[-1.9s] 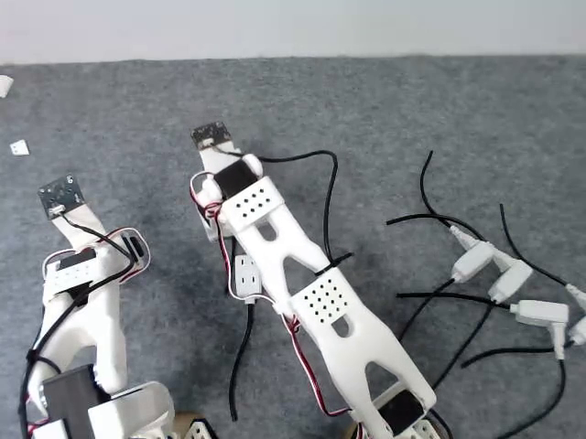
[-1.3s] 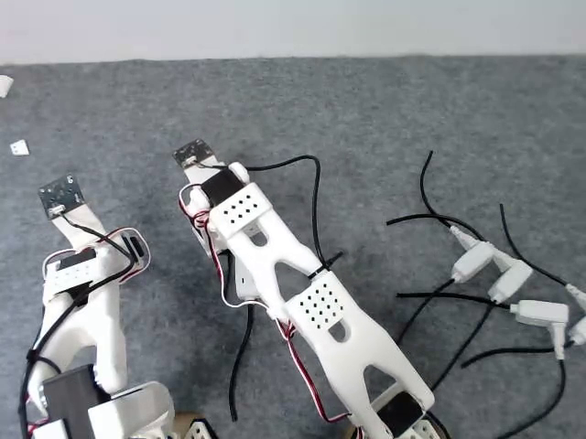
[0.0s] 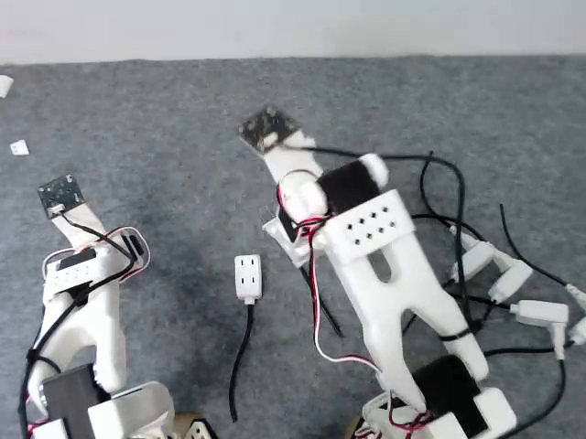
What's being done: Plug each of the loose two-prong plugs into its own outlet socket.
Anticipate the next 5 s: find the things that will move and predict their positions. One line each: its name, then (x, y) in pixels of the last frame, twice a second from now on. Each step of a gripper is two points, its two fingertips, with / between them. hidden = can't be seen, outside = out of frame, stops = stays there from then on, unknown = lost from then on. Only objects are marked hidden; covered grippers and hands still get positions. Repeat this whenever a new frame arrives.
white two-prong plug with black cord: (296, 265) (299, 262) (301, 259) (301, 259) (302, 258) (308, 257) (346, 273) (348, 280) (336, 280) (339, 285) (339, 285)
right gripper: (294, 270)/(302, 264) (309, 283)/(317, 277) (322, 294)/(330, 287) (322, 295)/(331, 289) (331, 303)/(340, 296) (347, 302)/(356, 295) (365, 274)/(374, 267) (342, 237)/(351, 232) (324, 226)/(333, 222) (324, 231)/(333, 227) (324, 241)/(334, 236)

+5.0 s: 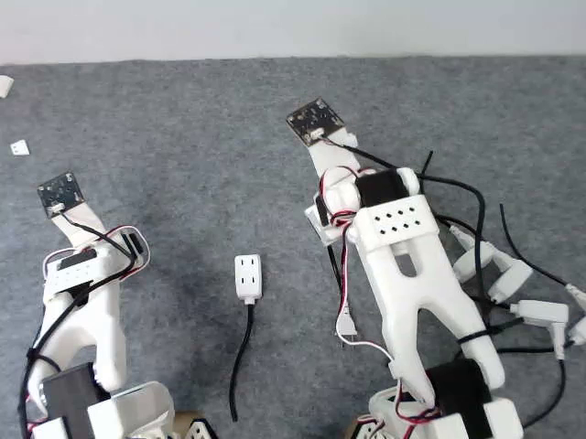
white two-prong plug with black cord: (339, 285) (337, 285) (335, 285) (333, 284) (330, 283) (327, 282) (302, 274) (276, 266) (251, 258) (252, 258) (258, 265)
left gripper: (112, 262)/(136, 251) (112, 262)/(136, 251) (112, 262)/(136, 251) (112, 262)/(136, 251) (112, 262)/(136, 251) (112, 262)/(136, 251) (131, 267)/(157, 264) (150, 273)/(178, 277) (168, 278)/(200, 291) (188, 305)/(215, 325) (193, 311)/(216, 337)
right gripper: (324, 241)/(334, 236) (323, 269)/(342, 260) (327, 294)/(349, 284) (330, 303)/(350, 294) (331, 309)/(349, 302) (332, 316)/(348, 309) (310, 311)/(325, 304) (288, 307)/(302, 298) (266, 303)/(279, 293) stops

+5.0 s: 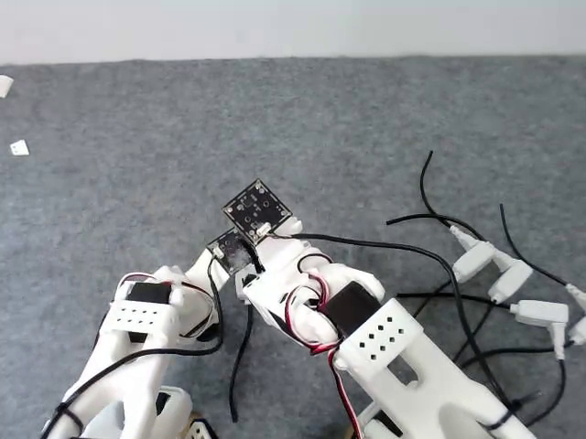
white two-prong plug with black cord: (258, 265) (258, 264) (255, 255) (251, 246) (246, 238) (243, 233) (243, 233) (244, 235) (242, 238) (240, 240) (238, 244)
left gripper: (193, 311)/(216, 337) (167, 273)/(203, 279) (131, 247)/(179, 234) (131, 247)/(179, 234) (131, 247)/(179, 234) (131, 247)/(179, 234) (129, 247)/(176, 234) stops
right gripper: (266, 302)/(278, 292) (257, 293)/(271, 283) (252, 286)/(266, 277) (247, 278)/(261, 270) (244, 274)/(259, 266) (242, 271)/(257, 263) (242, 271)/(256, 263) (242, 273)/(257, 265) (242, 275)/(257, 266) (241, 276)/(256, 267) (241, 279)/(255, 270)

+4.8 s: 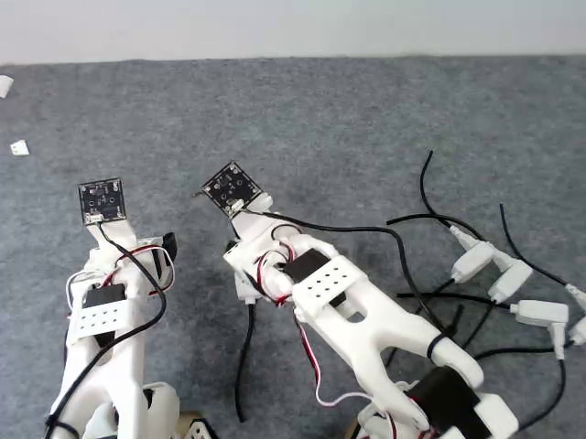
white two-prong plug with black cord: (238, 241) (237, 249) (233, 254) (225, 256) (264, 254) (378, 248) (499, 262) (558, 269) (528, 262) (469, 254) (469, 254)
white outlet socket with black cord: (248, 306) (247, 312) (246, 317) (247, 322) (286, 320) (379, 310) (481, 319) (527, 324) (520, 320) (504, 316) (504, 316)
left gripper: (125, 247)/(172, 233) (125, 247)/(172, 233) (125, 247)/(172, 233) (125, 246)/(171, 232) (126, 244)/(173, 230) (131, 244)/(178, 230) (131, 245)/(178, 231) (126, 246)/(175, 232) (121, 258)/(160, 246) (115, 277)/(136, 270) (128, 302)/(151, 298)
right gripper: (241, 277)/(255, 268) (241, 283)/(255, 273) (239, 289)/(255, 278) (237, 293)/(254, 282) (278, 288)/(295, 279) (380, 272)/(397, 271) (497, 282)/(511, 290) (552, 287)/(566, 302) (528, 289)/(548, 306) (482, 296)/(513, 314) (476, 298)/(494, 304)

